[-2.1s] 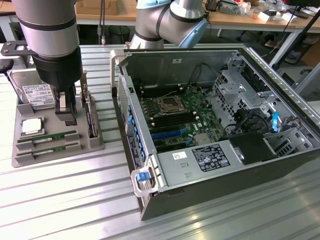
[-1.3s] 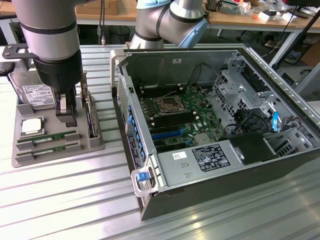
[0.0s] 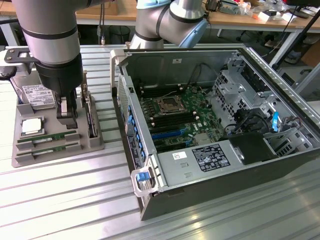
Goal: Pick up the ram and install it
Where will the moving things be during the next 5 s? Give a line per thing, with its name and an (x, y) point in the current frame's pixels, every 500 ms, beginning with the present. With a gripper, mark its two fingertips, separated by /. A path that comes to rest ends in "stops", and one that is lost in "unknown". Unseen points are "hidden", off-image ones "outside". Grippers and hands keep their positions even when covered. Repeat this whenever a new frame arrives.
gripper: (73, 118)/(73, 126) (73, 119)/(73, 127) (74, 119)/(74, 128) (74, 120)/(74, 129) (74, 121)/(74, 129) (74, 121)/(74, 130) (74, 122)/(74, 131) (75, 123)/(75, 131) (75, 124)/(75, 133) stops

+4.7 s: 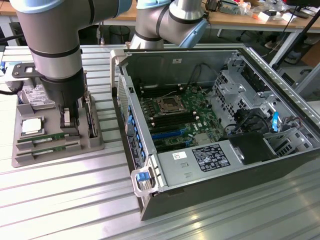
gripper: (75, 125)/(75, 134) (75, 126)/(75, 134) (75, 127)/(76, 135) (76, 127)/(76, 136) (76, 128)/(76, 137) (75, 129)/(75, 137) (71, 130)/(70, 139) (68, 131)/(67, 140) (64, 132)/(64, 141) (61, 134)/(60, 143) (58, 138)/(58, 147)

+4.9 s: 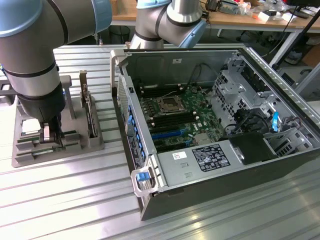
gripper: (58, 137)/(58, 146) (54, 140)/(54, 149) (51, 141)/(51, 150) (50, 142)/(51, 151) (50, 142)/(50, 151) (50, 146)/(50, 148) (50, 147)/(50, 147) (50, 146)/(50, 147) (50, 145)/(50, 146) stops

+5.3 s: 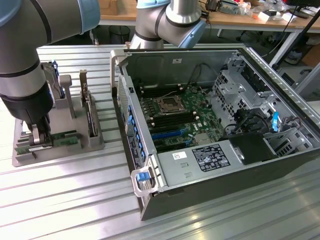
green RAM stick: (46, 146) (46, 145) (46, 144) (46, 143) (45, 143) (45, 142) (45, 142) (45, 141) stops
gripper: (48, 143)/(48, 143) (48, 142)/(48, 142) (48, 141)/(48, 142) (47, 140)/(47, 141) (47, 140)/(47, 141) (47, 140)/(47, 140) (47, 139)/(47, 139) (46, 139)/(47, 139) stops

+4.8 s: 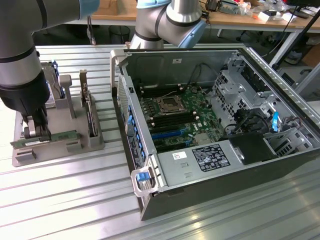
green RAM stick: (43, 140) (43, 139) (42, 138) (42, 137) (42, 136) (41, 136) (41, 135) (40, 134) (40, 133) stops
gripper: (46, 137)/(46, 138) (45, 136)/(45, 137) (45, 135)/(45, 136) (44, 134)/(44, 135) (44, 133)/(44, 134) (44, 132)/(44, 133) (43, 132)/(43, 132) (43, 131)/(43, 131) (42, 130)/(42, 130) stops

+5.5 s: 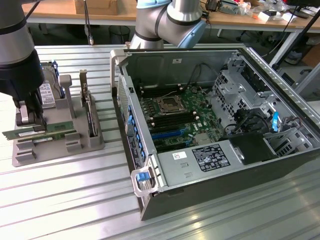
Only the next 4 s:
green RAM stick: (38, 130) (37, 130) (37, 129) (37, 127) (36, 127) (36, 126) stops
gripper: (41, 127)/(41, 128) (41, 126)/(41, 127) (40, 125)/(40, 126) (40, 124)/(40, 125) (39, 123)/(39, 124) (39, 122)/(39, 123) (39, 122)/(39, 122) stops

